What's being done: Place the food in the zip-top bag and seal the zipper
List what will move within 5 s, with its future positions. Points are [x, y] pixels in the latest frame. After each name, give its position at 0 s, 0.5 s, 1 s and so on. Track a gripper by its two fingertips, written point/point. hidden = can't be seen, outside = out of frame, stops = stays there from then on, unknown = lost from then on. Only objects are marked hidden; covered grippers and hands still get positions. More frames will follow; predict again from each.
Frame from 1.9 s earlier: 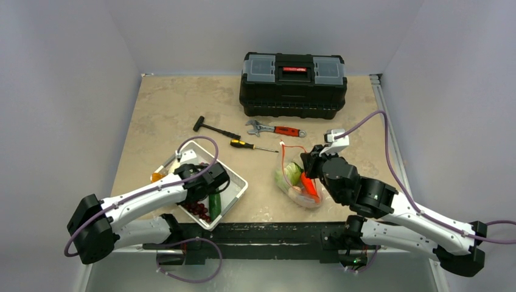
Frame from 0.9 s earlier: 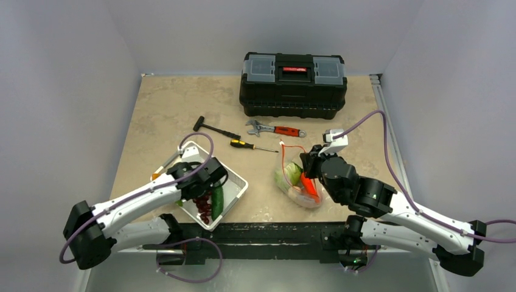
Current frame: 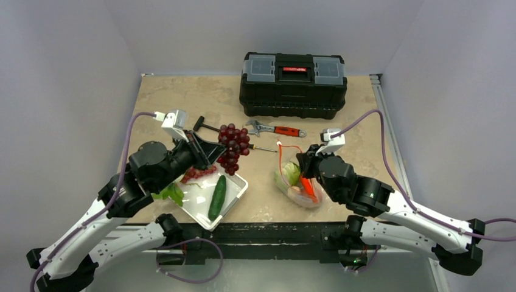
dark purple grape bunch: [233, 147] [274, 124] [290, 139] [296, 160] [291, 173] [291, 179] [292, 181] stops
white plastic basket: [201, 185] [201, 185] [201, 185] [201, 185] [201, 185] [201, 185] [201, 185] [201, 185] [201, 185] [204, 185] [213, 183]
green cucumber: [217, 198] [217, 198] [217, 198] [217, 198] [217, 198] [217, 198] [217, 198] [217, 198] [217, 198] [221, 197] [236, 186]
white radish with green leaves: [176, 177] [176, 177] [176, 177] [176, 177] [176, 177] [176, 177] [176, 177] [176, 177] [176, 177] [178, 181] [189, 188]
orange-brown food piece: hidden hidden [162, 182] [162, 182] [162, 182] hidden hidden hidden hidden hidden [184, 198]
pale green cabbage: [289, 175] [287, 174] [292, 175] [294, 175] [298, 172] [297, 170] [296, 169] [296, 169] stops
robot's left gripper: [225, 145]/[226, 145] [263, 121]/[264, 121] [285, 135]/[285, 136] [288, 161]/[288, 162] [282, 173]/[283, 174] [278, 173]/[289, 178] [248, 169]/[263, 176] [200, 175]/[223, 179] [193, 168]/[215, 175] [201, 163]/[216, 178] [198, 161]/[212, 175]

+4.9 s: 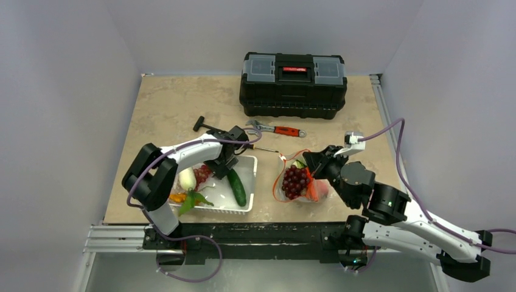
light red grape bunch: [203, 173] [203, 172] [203, 171] [207, 171] [219, 164] [245, 163] [278, 174] [293, 181] [294, 182] [295, 180] [291, 177]
white plastic basket: [213, 183] [213, 183] [213, 181] [212, 179] [211, 179] [212, 179] [212, 178] [213, 178] [212, 178] [212, 178] [195, 173]
green cucumber: [236, 186] [236, 185] [235, 183] [235, 182] [237, 182] [238, 183] [238, 183] [238, 183] [238, 183] [238, 183] [225, 181]
white radish with green leaves: [189, 188] [189, 187] [189, 187] [190, 186] [202, 183] [215, 181] [217, 180] [218, 180] [218, 180] [214, 178] [202, 174]
robot's left gripper: [198, 161]/[212, 175] [200, 166]/[208, 174] [201, 168]/[203, 169] [204, 161]/[205, 162] [213, 154]/[214, 155] [244, 150]/[245, 151] [284, 159]/[285, 160] [291, 172]/[292, 173] [277, 164]/[295, 179] [256, 182]/[272, 190] [255, 186]/[272, 187]

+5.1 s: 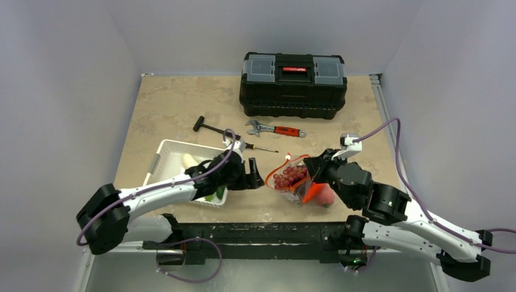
dark purple grape bunch: [297, 182] [288, 185] [287, 186] [287, 186] [277, 187] [261, 190] [251, 194] [250, 194] [249, 194] stops
light red grape bunch: [289, 177] [282, 182] [281, 183] [281, 183] [274, 183] [263, 185] [256, 190] [255, 190] [253, 189] [251, 191] [250, 193]
clear zip-top bag with orange zipper: [301, 181] [294, 181] [293, 181] [293, 181] [280, 182] [261, 185] [253, 188] [251, 188] [249, 188] stops
white plastic basket: [189, 172] [178, 170] stops
green cucumber: [220, 180] [206, 180] stops
white radish with green leaves: [198, 173] [188, 171] stops
orange carrot: [313, 191] [306, 190] [306, 190] [306, 190] [290, 196] [270, 202] [262, 203] [261, 203] [259, 203] stops
pale green cabbage: [302, 170] [292, 173] [290, 173] [290, 173] [276, 172] [256, 173] [248, 176] [246, 177] [244, 178] stops
pink peach: [325, 196] [319, 192] [318, 192] [318, 192] [297, 200] [265, 211] [252, 213] stops
robot's left gripper: [246, 184]/[263, 183] [236, 183]/[253, 186] [257, 188]/[269, 193] [256, 186]/[267, 189] [265, 179]/[265, 179] [250, 174]/[250, 175] [245, 177]/[247, 177] [242, 173]/[255, 174] [239, 167]/[252, 165] [241, 163]/[254, 159] [249, 162]/[250, 161]
robot's right gripper: [305, 158]/[306, 158] [292, 156]/[293, 156] [291, 157]/[292, 157] [292, 157]/[293, 157] [288, 160]/[289, 160] [264, 167]/[265, 166] [255, 174]/[256, 173] [254, 173]/[255, 173] [253, 174]/[253, 173] [249, 177]/[250, 176] [245, 180]/[247, 178]

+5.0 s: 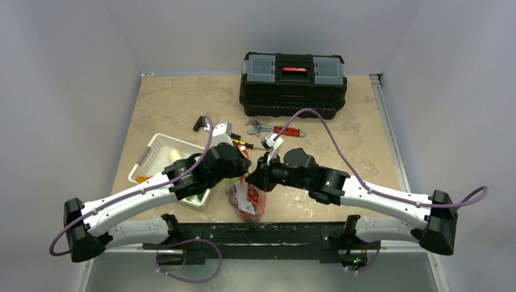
light red grape bunch: [251, 193] [239, 190] [232, 190] [230, 194] [231, 194] [232, 194] [233, 193] stops
orange carrot: [256, 204] [251, 202] [245, 204] [239, 209] stops
pale green cabbage: [240, 179] [249, 175] [256, 177] [258, 185] [261, 187] stops
pink peach: [250, 212] [245, 210] [240, 208] hidden hidden hidden hidden hidden hidden hidden hidden
robot's left gripper: [249, 162]/[250, 162] [248, 158]/[249, 158] [250, 163]/[250, 163] [245, 171]/[245, 172] [245, 174]/[246, 175] [245, 166]/[248, 177] [256, 151]/[260, 161] [261, 157]/[264, 165] [261, 163]/[263, 166] [260, 163]/[261, 165] [260, 161]/[261, 163]
robot's right gripper: [245, 180]/[247, 178] [248, 179]/[264, 165] [260, 168]/[281, 154] [260, 176]/[268, 156] [260, 178]/[258, 162] [259, 171]/[259, 170] [259, 167]/[259, 166] [259, 166]/[259, 165] [258, 167]/[258, 166] [257, 168]/[257, 167] [260, 163]/[260, 162]

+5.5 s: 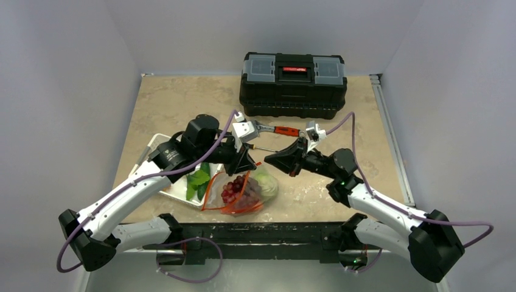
dark purple grape bunch: [246, 192] [245, 192] [245, 192] [245, 192] [245, 192] [245, 192] [252, 184] stops
light red grape bunch: [235, 190] [233, 190] [233, 190] [233, 190] [233, 190] [233, 190] [242, 186] stops
clear zip-top bag with orange zipper: [239, 191] [238, 192] [238, 192] [238, 192] [238, 192] [238, 192] [248, 183] [255, 177] [254, 178] stops
orange carrot: [243, 208] [241, 209] [241, 209] [241, 209] [241, 209] [241, 209] [248, 201] [253, 196] stops
pale green cabbage: [264, 184] [263, 185] [263, 185] [264, 186] [264, 186] [264, 186] [270, 180] stops
robot's right gripper: [264, 159]/[265, 158] [262, 166]/[264, 153] [261, 163]/[263, 146] [262, 176]/[260, 165] [257, 172]/[256, 166] [256, 168]/[256, 167] [262, 156]/[262, 155] [294, 134]/[295, 133] [276, 160]/[287, 137] [267, 174]/[265, 152] [262, 171]/[259, 161]

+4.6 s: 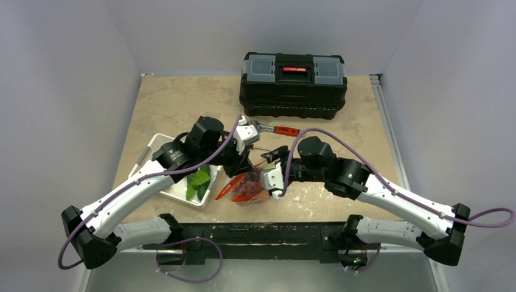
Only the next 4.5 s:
dark purple grape bunch: [254, 182] [254, 183] [262, 179] [285, 164] [286, 163] [288, 162] [316, 156] [332, 159] stops
light red grape bunch: [246, 185] [246, 185] [255, 180] [276, 166] [278, 160] [282, 156] [319, 148] [339, 155] stops
clear zip-top bag with orange zipper: [252, 179] [252, 180] [260, 176] [282, 167] [285, 164] [287, 162] [312, 157] [325, 160] stops
orange carrot: [251, 197] [251, 196] [259, 192] [280, 181] [279, 176] [275, 170] [299, 150] [321, 145] stops
pale green cabbage: [272, 176] [271, 178] [278, 177] [299, 170] [306, 175] [303, 179] [302, 177] [308, 168] stops
pink peach: hidden hidden hidden [272, 185] hidden hidden [292, 150] [309, 143] stops
robot's left gripper: [253, 167]/[254, 169] [253, 167]/[254, 169] [253, 163]/[254, 165] [254, 159]/[255, 161] [227, 139]/[243, 159] [199, 127]/[224, 142] [199, 127]/[223, 142] [198, 127]/[222, 142] [189, 126]/[216, 139] [172, 129]/[200, 137]
robot's right gripper: [264, 175]/[261, 156] [261, 164]/[260, 161] [270, 156]/[271, 155] [301, 141]/[302, 141] [304, 144]/[305, 143] [287, 141]/[288, 141] [342, 161]/[343, 162] [359, 161]/[364, 167] [331, 123]/[349, 135] [334, 117]/[356, 121]

